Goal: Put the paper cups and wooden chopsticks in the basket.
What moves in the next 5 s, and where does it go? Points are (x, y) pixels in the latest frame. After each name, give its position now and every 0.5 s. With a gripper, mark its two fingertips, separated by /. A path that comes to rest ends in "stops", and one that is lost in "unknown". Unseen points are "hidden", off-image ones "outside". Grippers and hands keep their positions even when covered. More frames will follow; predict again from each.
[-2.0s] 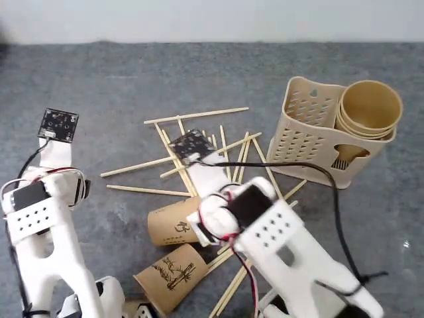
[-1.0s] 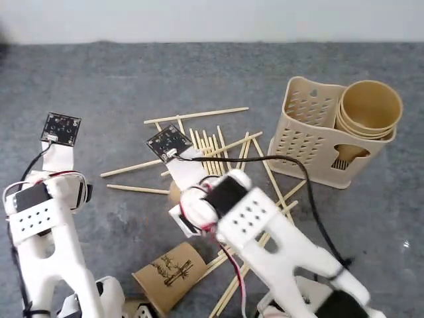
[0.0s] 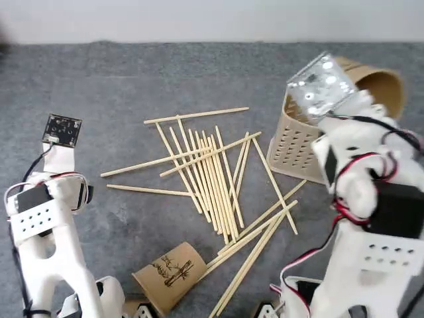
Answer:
brown paper cup: (368, 87) (383, 88) (394, 90) (385, 97) (377, 104) (369, 110) stops
left gripper: (76, 197)/(70, 196) (77, 199)/(70, 198) (78, 200)/(71, 199) (78, 200)/(71, 199) (78, 200)/(71, 199) (77, 200)/(71, 199) (73, 201)/(66, 200) (56, 205)/(50, 205) (38, 208)/(32, 209) stops
right gripper: (361, 113)/(365, 109) (376, 113)/(380, 109) (387, 114)/(392, 109) (385, 120)/(392, 113) (382, 125)/(393, 116) (371, 135)/(384, 123) (308, 187)/(323, 174) (240, 247)/(255, 235) (195, 282)/(207, 268) (180, 297)/(190, 280) (176, 300)/(182, 287)

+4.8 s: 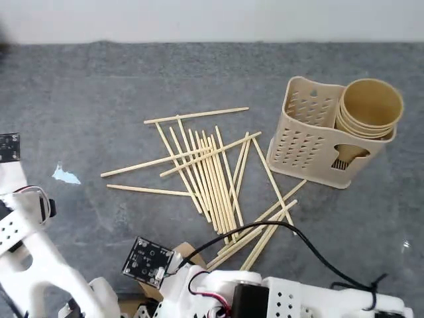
paper cup with bamboo print: (170, 276) (171, 275) (187, 259) (204, 243) (216, 215) (229, 188) (255, 153) (338, 89) (374, 89) (370, 102) (372, 102)
left gripper: (38, 208)/(32, 209) (38, 208)/(32, 209) (39, 209)/(33, 210) (40, 209)/(34, 211) (40, 209)/(34, 211) (40, 209)/(34, 211) (41, 210)/(35, 211) (45, 211)/(38, 212) (50, 210)/(43, 211) stops
right gripper: (174, 303)/(183, 286) (178, 296)/(181, 290) (192, 278)/(195, 273) (207, 260)/(210, 256) (227, 223)/(231, 219) (246, 186)/(251, 183) (280, 145)/(285, 142) (368, 86)/(374, 84) (397, 92)/(402, 91) (399, 101)/(404, 101) (399, 109)/(404, 110)

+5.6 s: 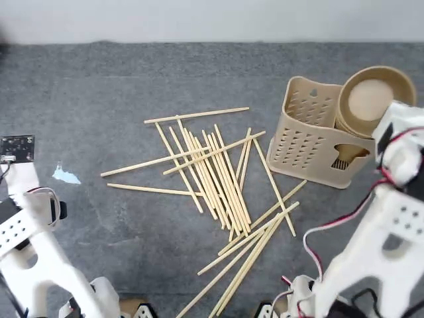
paper cup with bamboo print: (376, 103) (378, 99) (372, 106) (370, 109) stops
left gripper: (50, 210)/(43, 211) (50, 210)/(43, 211) (51, 211)/(44, 212) (53, 213)/(46, 214) (54, 214)/(47, 215) (55, 215)/(48, 216) (74, 214)/(67, 213) (89, 225)/(83, 223) (97, 237)/(90, 236) (101, 243)/(94, 242) (102, 244)/(95, 242)
right gripper: (398, 118)/(403, 120) (395, 117)/(407, 123) (393, 88)/(410, 94) (385, 90)/(397, 94) (377, 102)/(386, 105) (370, 114)/(376, 116) (365, 96)/(372, 97) (326, 136)/(333, 135) (303, 171)/(311, 170) (287, 191)/(299, 190) (275, 201)/(292, 200)

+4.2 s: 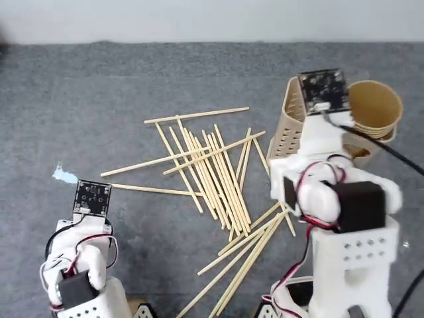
wooden chopstick: (248, 238) (248, 238) (248, 238) (248, 238) (248, 239) (243, 239) (238, 239) (234, 229) (234, 217) (237, 214) (236, 218)
right gripper: (293, 185)/(303, 184) (282, 195)/(296, 194) (271, 205)/(289, 204) (261, 214)/(284, 212) (259, 215)/(282, 216) (260, 214)/(274, 216) (258, 209)/(265, 210) (254, 195)/(260, 195) (254, 175)/(260, 174) (264, 156)/(270, 155) (268, 169)/(281, 169)

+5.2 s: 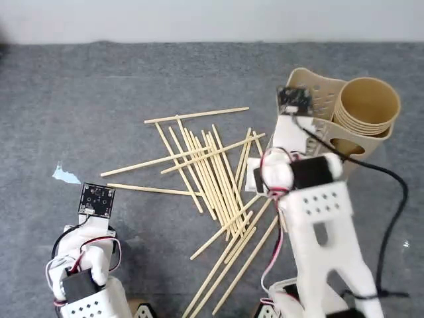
right gripper: (264, 184)/(284, 185) (249, 189)/(273, 189) (249, 190)/(272, 191) (249, 191)/(271, 192) (249, 192)/(270, 192) (249, 195)/(266, 194) (248, 199)/(260, 199) (246, 203)/(254, 203) (238, 195)/(245, 194) (230, 188)/(237, 185) (228, 185)/(235, 182)

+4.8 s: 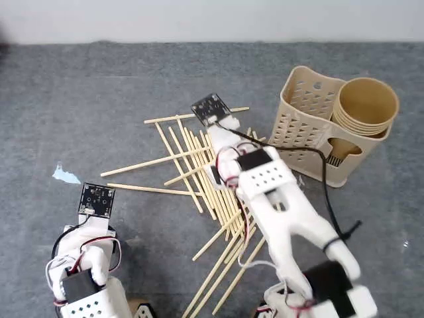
wooden chopstick: (215, 161) (215, 161) (215, 161) (215, 161) (215, 161) (215, 161) (215, 161) (215, 161) (213, 179) hidden hidden
wooden chopstick: (235, 217) (235, 217) (235, 217) (235, 217) (235, 217) (235, 217) (235, 217) (235, 217) (217, 243) (211, 277) (211, 303)
wooden chopstick: (218, 264) (218, 264) (218, 264) (218, 264) (218, 264) (218, 264) (218, 264) (218, 264) (221, 273) (218, 293) (215, 310)
right gripper: (225, 183)/(232, 180) (233, 188)/(240, 185) (239, 194)/(247, 190) (240, 200)/(248, 195) (229, 191)/(241, 184) (212, 185)/(225, 172) (195, 182)/(204, 165) (195, 180)/(200, 165) (191, 180)/(194, 173) (193, 157)/(196, 152) (217, 116)/(221, 112)

